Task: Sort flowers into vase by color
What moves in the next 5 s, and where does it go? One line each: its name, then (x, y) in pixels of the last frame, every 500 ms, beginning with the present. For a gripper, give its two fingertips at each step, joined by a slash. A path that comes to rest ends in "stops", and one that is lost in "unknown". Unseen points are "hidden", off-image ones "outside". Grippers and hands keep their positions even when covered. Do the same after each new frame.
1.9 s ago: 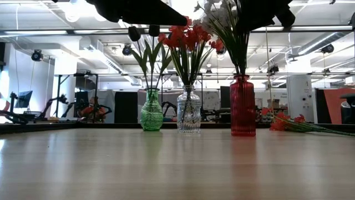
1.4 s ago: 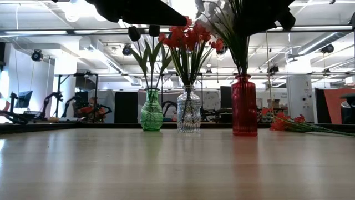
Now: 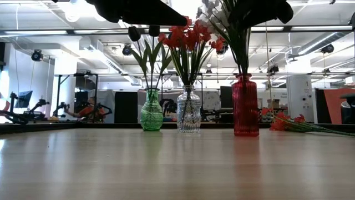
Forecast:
robot's left gripper: (185, 22)/(184, 22) (185, 22)/(184, 23) (185, 23)/(184, 23) (185, 23)/(184, 23) (185, 23)/(184, 23) (185, 23)/(184, 23) (185, 23)/(185, 24) (183, 19)/(178, 18) outside outside outside
robot's right gripper: (229, 23)/(236, 29) (232, 14)/(239, 22) (234, 10)/(240, 19) (237, 7)/(242, 16) (238, 2)/(243, 12) (244, 1)/(248, 10) outside outside outside outside outside

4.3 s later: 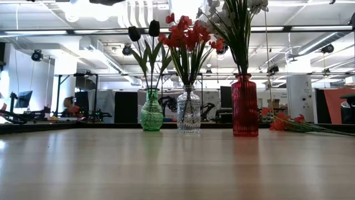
robot's left gripper: outside outside outside outside outside outside (140, 9)/(139, 1) (140, 26)/(138, 22) (140, 28)/(138, 24) stops
robot's right gripper: outside outside outside outside/(260, 1) outside/(266, 1) outside/(265, 4) (263, 26)/(270, 28) (250, 27)/(258, 28) (242, 25)/(251, 27) (243, 14)/(252, 17) (237, 9)/(246, 13)

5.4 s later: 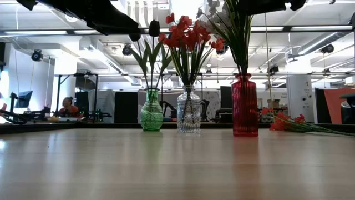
robot's right gripper: (236, 10)/(245, 13) (238, 10)/(243, 11) (239, 11)/(241, 11) (239, 12)/(240, 12) (239, 12)/(240, 12) (239, 13)/(239, 13) (240, 16)/(241, 17) (241, 20)/(242, 20) (242, 22)/(243, 23) (244, 26)/(245, 26) (244, 27)/(245, 27)

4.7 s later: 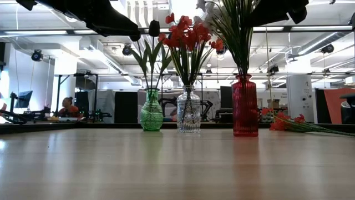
robot's left gripper: (138, 33)/(137, 29) (137, 37)/(135, 33) (133, 45)/(131, 41) (129, 52)/(127, 47) stops
robot's right gripper: (244, 26)/(245, 27) (245, 28)/(246, 29) (247, 30)/(247, 30) (246, 30)/(247, 30) (246, 30)/(248, 31) (245, 27)/(250, 31) (241, 15)/(245, 20) (241, 13)/(245, 19) (241, 14)/(245, 17) stops

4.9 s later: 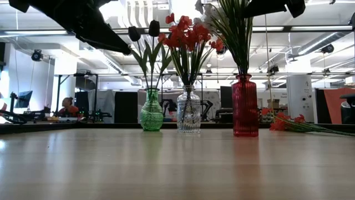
robot's right gripper: (242, 16)/(242, 16) (243, 16)/(243, 16) (245, 21)/(245, 21) (247, 17)/(248, 18) (242, 10)/(248, 16) (237, 8)/(242, 13) (238, 12)/(240, 13) (238, 13)/(238, 13) (241, 17)/(241, 17) (241, 18)/(241, 18) (244, 21)/(244, 21)

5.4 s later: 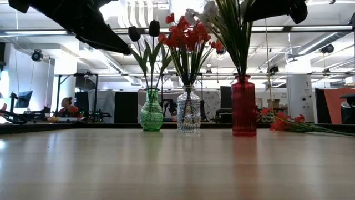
red flower bunch: (300, 125) (300, 125) (300, 125) (300, 125) (300, 125) (300, 125) (300, 125) (300, 125) (300, 125) (300, 125) (286, 126)
robot's left gripper: (129, 52)/(127, 48) (129, 52)/(127, 48) (129, 52)/(127, 48) (133, 40)/(132, 34) (137, 14)/(135, 9) (131, 8)/(131, 6) (128, 15)/(128, 13) (126, 18)/(125, 18) (127, 17)/(125, 17) stops
robot's right gripper: (244, 19)/(244, 20) (244, 18)/(247, 23) (251, 19)/(254, 24) (281, 39)/(284, 42) (323, 69)/(328, 69) (348, 100)/outside (343, 111)/outside (344, 119)/outside (343, 131)/outside (346, 137)/(353, 136) (347, 136)/(347, 136)

